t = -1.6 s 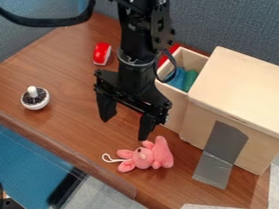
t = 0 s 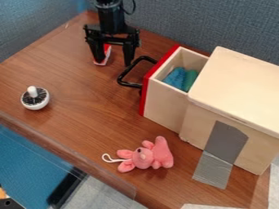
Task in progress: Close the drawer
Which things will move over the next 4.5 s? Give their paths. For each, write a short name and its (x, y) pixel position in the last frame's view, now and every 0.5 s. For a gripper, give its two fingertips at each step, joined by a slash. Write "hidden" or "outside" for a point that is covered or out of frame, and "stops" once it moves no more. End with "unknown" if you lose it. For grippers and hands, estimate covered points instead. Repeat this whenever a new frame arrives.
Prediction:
wooden drawer with red front and black handle: (175, 89) (175, 89) (177, 90) (182, 93) (182, 93) (203, 103) (216, 109) (216, 109) (216, 109) (212, 106)
black robot gripper: (100, 62)/(127, 66) (101, 66)/(128, 70) (108, 67)/(135, 73) (120, 71)/(148, 78) (117, 84)/(139, 89) (141, 96)/(153, 99) (154, 102)/(165, 105) (150, 100)/(170, 105) (133, 95)/(161, 103) (123, 78)/(154, 86)

